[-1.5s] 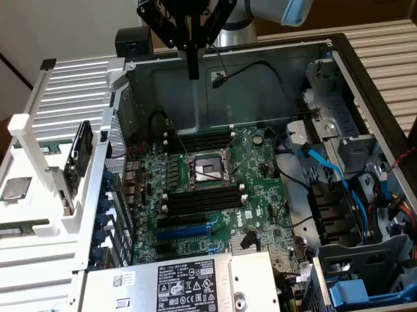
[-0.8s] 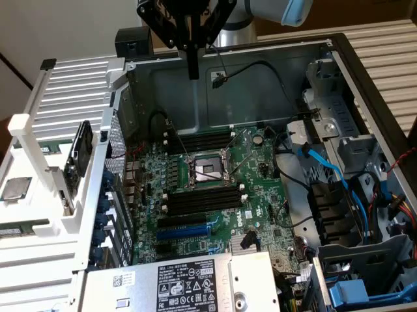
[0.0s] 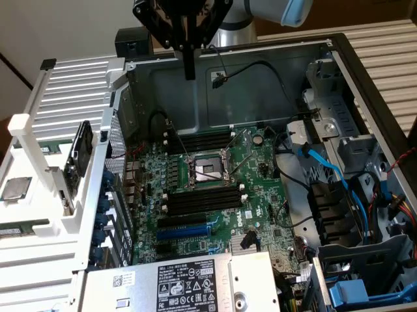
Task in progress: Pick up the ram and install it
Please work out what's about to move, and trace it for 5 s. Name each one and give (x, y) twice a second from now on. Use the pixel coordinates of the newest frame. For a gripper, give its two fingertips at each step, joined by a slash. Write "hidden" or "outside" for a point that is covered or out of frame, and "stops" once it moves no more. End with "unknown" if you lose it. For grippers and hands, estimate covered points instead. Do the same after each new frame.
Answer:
black robot gripper: (188, 80)/(194, 79) (168, 82)/(174, 82) (149, 84)/(154, 84) (129, 87)/(134, 86) (109, 89)/(114, 88) (89, 91)/(94, 90) (74, 93)/(79, 93) (58, 95)/(64, 95) (43, 97)/(48, 97) outside outside

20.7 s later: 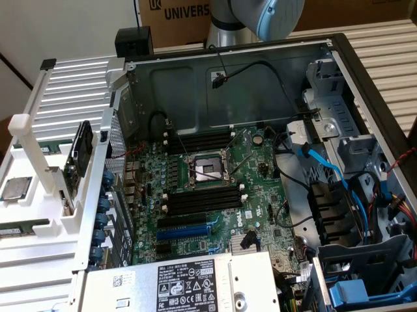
black robot gripper: outside outside outside outside outside outside outside outside (1, 195)/(3, 190) (4, 200)/(7, 195) (6, 206)/(11, 198)

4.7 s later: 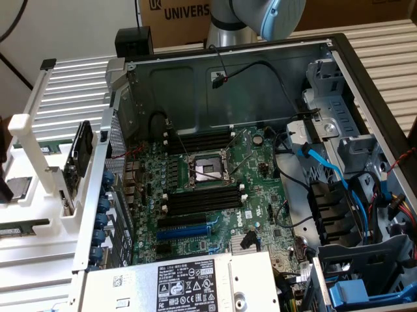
black robot gripper: (5, 203)/(9, 196) (7, 209)/(12, 200) (9, 214)/(14, 203) (11, 218)/(17, 207) (12, 220)/(18, 209) (14, 223)/(19, 211) (15, 225)/(20, 214) (16, 227)/(21, 216) (17, 229)/(22, 217) stops

